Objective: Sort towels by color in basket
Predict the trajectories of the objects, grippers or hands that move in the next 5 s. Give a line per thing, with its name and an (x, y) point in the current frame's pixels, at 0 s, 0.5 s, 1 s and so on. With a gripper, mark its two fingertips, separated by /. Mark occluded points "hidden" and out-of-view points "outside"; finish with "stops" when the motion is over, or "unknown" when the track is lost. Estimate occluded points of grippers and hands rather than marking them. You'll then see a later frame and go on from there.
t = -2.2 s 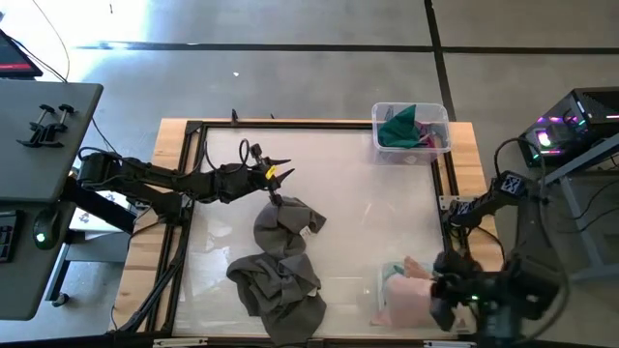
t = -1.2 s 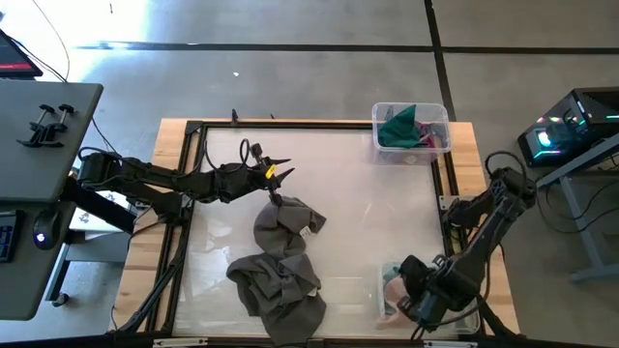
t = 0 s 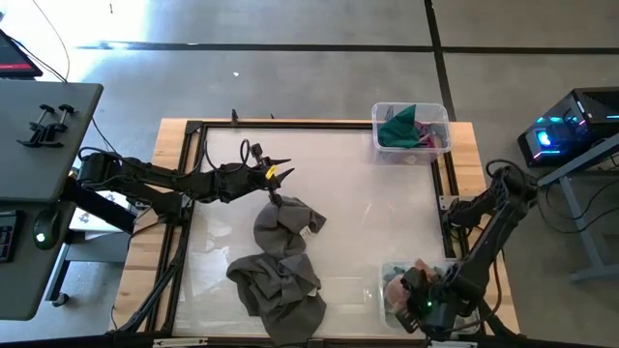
small gray towel: (285, 225) (285, 225) (285, 225) (285, 225) (285, 225) (285, 225) (285, 225) (284, 222) (306, 219) (334, 203) (386, 128)
robot's left gripper: (291, 161)/(294, 168) (291, 161)/(294, 168) (291, 161)/(294, 168) (291, 162)/(294, 169) (291, 178)/(292, 185) (270, 195)/(270, 202) (260, 193)/(262, 200) (256, 183)/(259, 189) (254, 179)/(257, 186) (256, 184)/(259, 190) (261, 182)/(264, 189)
robot's right gripper: (409, 308)/(409, 308) (417, 282)/(417, 282) (417, 290)/(417, 290) (425, 287)/(425, 287) (387, 232)/(389, 230) (310, 212)/(313, 198) (277, 219)/(274, 202) (275, 213)/(275, 209) (303, 204)/(303, 203) (338, 189)/(339, 188) (395, 125)/(397, 123)

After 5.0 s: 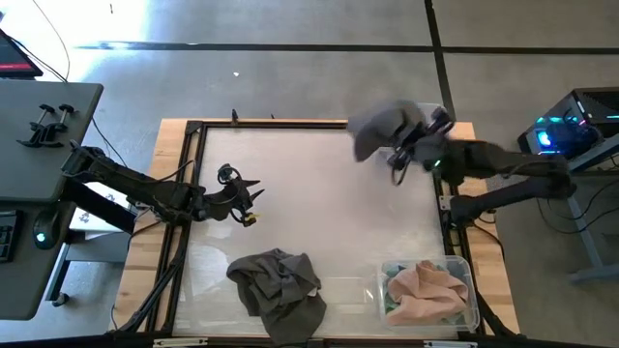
small gray towel: (386, 128) (399, 126) (402, 127) (405, 126) (408, 124) stops
robot's right gripper: (395, 125)/(397, 123) (414, 105)/(415, 103) (411, 124)/(413, 122) (420, 128)/(428, 120) (402, 105)/(406, 103) (404, 131)/(404, 131) (406, 128)/(406, 128) (387, 125)/(387, 125) (408, 121)/(409, 120) (408, 127)/(418, 121) (412, 117)/(415, 115)

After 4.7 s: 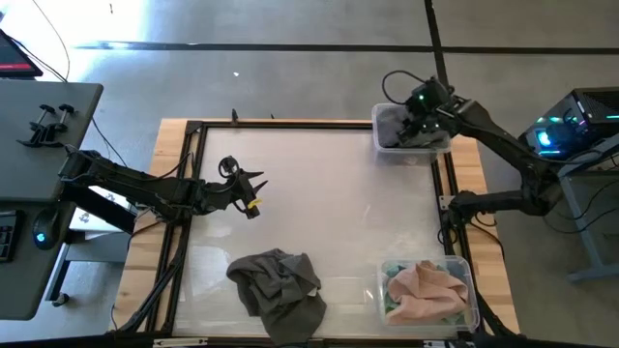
large gray towel: (280, 293) (280, 293) (280, 293) (280, 293) (280, 293) (280, 293) (282, 292) (298, 252) (311, 204) stops
robot's left gripper: (264, 173)/(267, 180) (264, 173)/(267, 180) (264, 173)/(267, 180) (266, 174)/(270, 181) (276, 193)/(277, 201) (263, 243)/(263, 247) (257, 266)/(257, 266) (271, 236)/(271, 236) (284, 194)/(284, 194) (273, 177)/(273, 177) (267, 186)/(267, 186)
robot's right gripper: (404, 127)/(413, 121) (413, 126)/(414, 126) (412, 124)/(415, 123) (382, 123)/(390, 117) (336, 191)/(339, 181) (321, 209)/(323, 199) (320, 209)/(322, 199) (320, 210)/(323, 200) (314, 206)/(316, 194) (293, 195)/(298, 179) (294, 198)/(299, 187)

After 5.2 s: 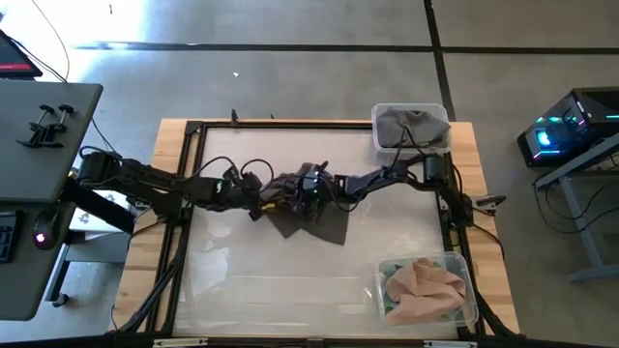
large gray towel: (308, 205) (339, 201) (418, 124) (444, 92) (450, 80) (428, 106) (417, 132) stops
robot's left gripper: (261, 188)/(261, 188) (255, 184)/(255, 184) (264, 183)/(264, 183) (272, 180)/(272, 180) stops
robot's right gripper: (297, 195)/(299, 190) (336, 175)/(336, 174) (429, 108)/(430, 108) (496, 76)/(497, 76) (460, 44)/(461, 43) (440, 70)/(441, 70) (409, 123)/(410, 122) (406, 129)/(411, 126) (414, 121)/(424, 117) (412, 172)/(422, 166) (408, 172)/(418, 167)

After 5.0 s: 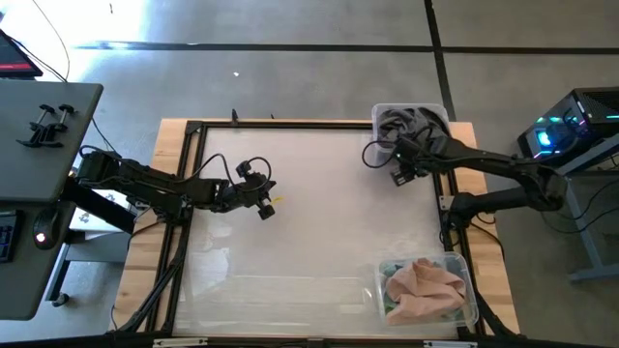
robot's left gripper: (275, 183)/(275, 183) (275, 183)/(275, 183) (275, 183)/(275, 183) (275, 183)/(275, 183) (275, 183)/(275, 183) (275, 183)/(275, 183) (275, 183)/(275, 183) (287, 190)/(287, 190) (286, 191)/(286, 191) (282, 184)/(282, 184) (275, 176)/(275, 176)
robot's right gripper: (408, 172)/(418, 167) (407, 161)/(417, 156) (408, 139)/(420, 134) (405, 139)/(414, 136) (402, 140)/(410, 137) (412, 126)/(421, 123) (407, 126)/(416, 123) (402, 136)/(409, 131) (384, 194)/(383, 185) (403, 217)/(398, 208) (404, 230)/(399, 222)

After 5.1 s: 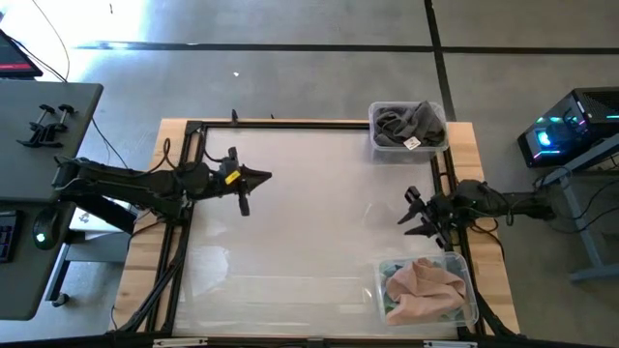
robot's left gripper: (273, 175)/(273, 175) (265, 171)/(265, 171) (249, 173)/(249, 173) (241, 188)/(241, 188) (242, 201)/(242, 201) (246, 207)/(246, 207) stops
robot's right gripper: (405, 233)/(399, 224) (391, 216)/(389, 209) (387, 215)/(387, 215) (387, 215)/(386, 215) (387, 215)/(386, 215) (387, 215)/(386, 215) (387, 215)/(386, 215) (391, 205)/(391, 205) stops

